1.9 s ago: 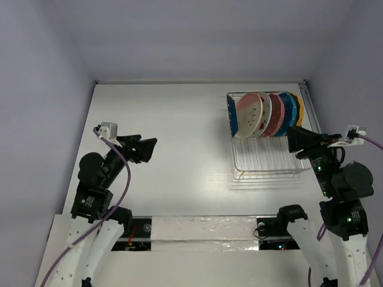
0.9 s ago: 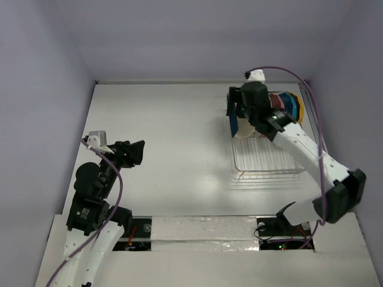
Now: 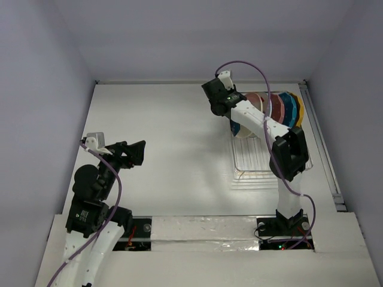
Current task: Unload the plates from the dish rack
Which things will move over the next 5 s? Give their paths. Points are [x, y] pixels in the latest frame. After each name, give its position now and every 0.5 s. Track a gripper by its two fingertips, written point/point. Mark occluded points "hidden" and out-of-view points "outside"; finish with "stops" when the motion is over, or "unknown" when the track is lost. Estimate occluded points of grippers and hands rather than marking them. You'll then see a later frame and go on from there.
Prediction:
dark blue leaf-shaped plate: [233, 115] [232, 111] [219, 97] [171, 115] [142, 125] [138, 126] [141, 129] stops
right gripper: [229, 112]/[233, 112] [226, 109]/[231, 109] [220, 96]/[224, 96] [179, 111]/[181, 113] [154, 120]/[156, 123] [150, 120]/[151, 123] [146, 121]/[157, 129] [165, 110]/[169, 114] [231, 111]/[237, 114] [256, 116]/[262, 120] [254, 116]/[258, 119]

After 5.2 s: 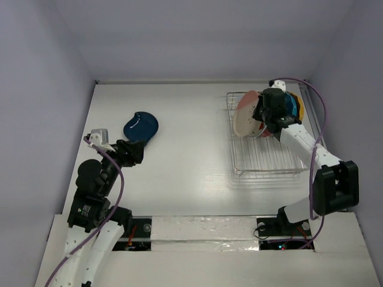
pink and cream plate: [248, 114] [253, 104] [222, 100] [190, 109] [185, 117] [185, 121] stops
white watermelon-pattern plate: [257, 115] [257, 115] [257, 115] [257, 115] [257, 115] [257, 115] [257, 115] [257, 115] [257, 114] [256, 113] [262, 108]
right gripper: [253, 117]/[257, 119] [259, 109]/[262, 112] [230, 101]/[233, 104] [200, 105]/[203, 109] [195, 115]/[198, 118] [193, 121]/[199, 124] [192, 124]/[203, 127] [216, 108]/[221, 113] [255, 108]/[263, 113] [256, 115]/[259, 117] [262, 111]/[265, 112]

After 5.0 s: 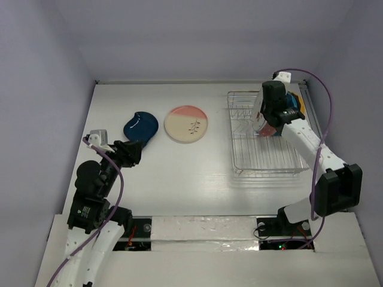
white watermelon-pattern plate: [262, 108] [260, 88] [197, 108] [183, 120] [184, 119] [187, 122] stops
right gripper: [262, 111]/[265, 112] [266, 100]/[269, 103] [207, 107]/[210, 111] [192, 120]/[195, 123] [191, 118]/[196, 122] [192, 121]/[203, 126] [202, 120]/[208, 124] [230, 117]/[237, 121] [263, 114]/[273, 117] [266, 114]/[271, 116] [270, 111]/[274, 113]

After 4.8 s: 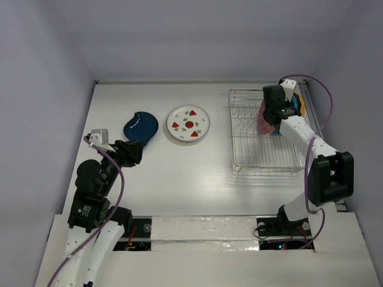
pink polka-dot plate: [270, 112] [273, 102] [200, 136] [175, 163] [173, 177] stops
right gripper: [266, 113]/[271, 114] [275, 109]/[279, 111] [212, 131]/[215, 134] [189, 152]/[192, 155] [194, 159]/[199, 163] [245, 128]/[250, 132] [272, 111]/[279, 115] [275, 109]/[284, 110] [273, 109]/[282, 110] [270, 110]/[279, 111] [273, 108]/[283, 110]

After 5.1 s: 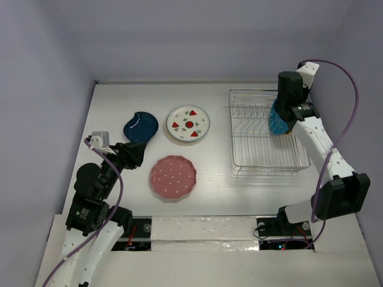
teal polka-dot plate: [283, 112] [283, 112] [283, 112] [284, 112] [284, 112] [284, 112] [284, 112] [284, 112] [284, 112] [293, 98] [274, 95]
left gripper: [133, 142]/[147, 143] [133, 142]/[147, 143] [133, 142]/[147, 144] [133, 142]/[147, 144] [133, 143]/[146, 144] [134, 147]/[147, 150] [135, 149]/[148, 154] stops
right gripper: [275, 108]/[284, 110] [271, 107]/[280, 108] [272, 105]/[281, 106] [277, 104]/[285, 106] [286, 105]/[294, 108] [291, 107]/[299, 111] [289, 107]/[298, 111] [287, 107]/[296, 111] [290, 110]/[294, 111] [297, 99]/[300, 100] [285, 96]/[288, 100]

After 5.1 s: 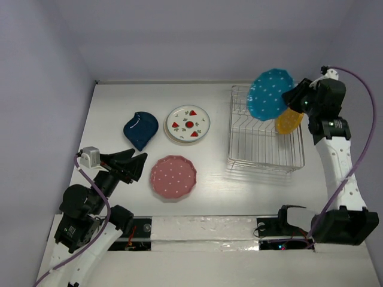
teal polka-dot plate: [271, 94] [203, 134] [177, 159] [174, 172] [174, 174] stops
left gripper: [135, 149]/[147, 154] [132, 146]/[145, 148] [130, 143]/[144, 143] [129, 142]/[143, 143] [130, 142]/[144, 143] [129, 142]/[144, 143] [128, 143]/[143, 144] [128, 145]/[142, 147] [129, 149]/[142, 152] stops
right gripper: [282, 96]/[285, 100] [215, 129]/[219, 133] [189, 152]/[192, 154] [183, 164]/[190, 165] [181, 168]/[192, 169] [181, 172]/[195, 170] [205, 154]/[215, 154] [246, 125]/[254, 128] [284, 111]/[295, 116] [287, 108]/[296, 112] [292, 110]/[297, 111]

